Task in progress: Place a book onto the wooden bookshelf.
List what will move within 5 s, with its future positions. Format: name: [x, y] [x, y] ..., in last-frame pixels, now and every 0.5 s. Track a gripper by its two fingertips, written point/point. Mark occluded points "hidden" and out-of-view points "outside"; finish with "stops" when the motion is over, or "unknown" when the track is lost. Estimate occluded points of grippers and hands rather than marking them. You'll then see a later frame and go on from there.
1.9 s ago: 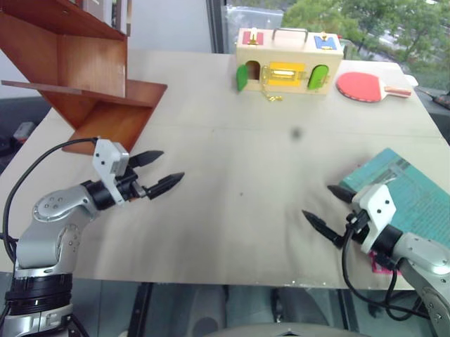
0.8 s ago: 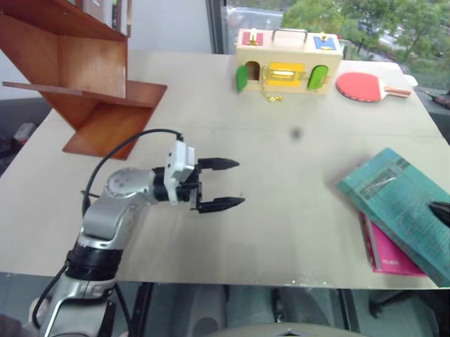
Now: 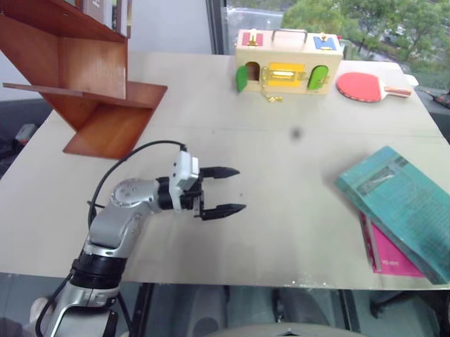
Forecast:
teal book: [411, 210] [387, 192] [387, 192] [387, 192] [387, 192] [391, 194] [384, 193] [341, 183] [319, 181] stops
pink book: [407, 222] [407, 222] [407, 222] [407, 222] [407, 222] [407, 222] [397, 220] [346, 209] [325, 207] stops
left gripper: [240, 172]/[246, 206] [239, 173]/[245, 206] [258, 170]/[267, 194] [284, 162]/[292, 191] [267, 167]/[269, 208] [259, 171]/[260, 214] [258, 172]/[259, 214] [255, 170]/[258, 212] [236, 163]/[239, 204] [226, 154]/[233, 186] [226, 155]/[235, 184]
right gripper: outside [415, 260]/[413, 264] [427, 194]/[426, 197] outside [419, 177]/[419, 180] [419, 197]/[419, 201] [412, 204]/[412, 208] [368, 197]/[368, 201] [351, 196]/[351, 200] [370, 178]/[368, 182] [356, 162]/[354, 165]

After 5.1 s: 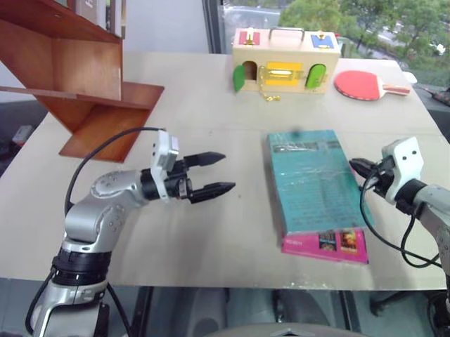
teal book: [317, 181] [311, 181] [308, 181] [308, 181] [308, 181] [291, 156] [258, 110] [200, 48] [84, 70] [77, 82] [76, 84]
left gripper: [226, 156]/[236, 184] [219, 160]/[230, 189] [218, 164]/[226, 189] [239, 175]/[236, 181] [279, 175]/[274, 185] [275, 155]/[271, 163] [245, 116]/[243, 121] [164, 61]/[168, 69] [56, 60]/[58, 71] [27, 65]/[34, 80] [109, 105]/[132, 132]
right gripper: [351, 159]/[349, 162] [347, 168]/[345, 171] [360, 176]/[356, 183] [356, 197]/[333, 226] [358, 197]/[329, 230] [358, 184]/[326, 217] [352, 164]/[320, 199] [331, 142]/[308, 175] [312, 137]/[294, 170] [299, 132]/[282, 167] [301, 128]/[284, 166]

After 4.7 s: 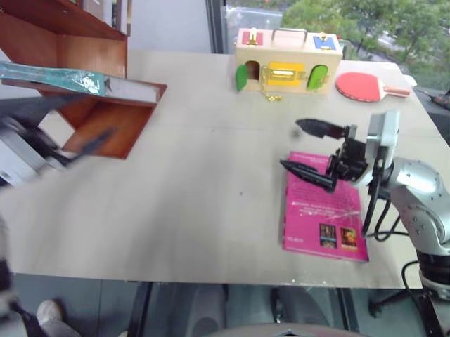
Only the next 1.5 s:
left gripper: [86, 95]/[115, 129] [125, 111]/[144, 134] [164, 127]/[174, 139] [184, 154]/[186, 157]
right gripper: [295, 122]/[279, 161] [304, 132]/[288, 170] [313, 143]/[296, 178] [349, 169]/[328, 199]

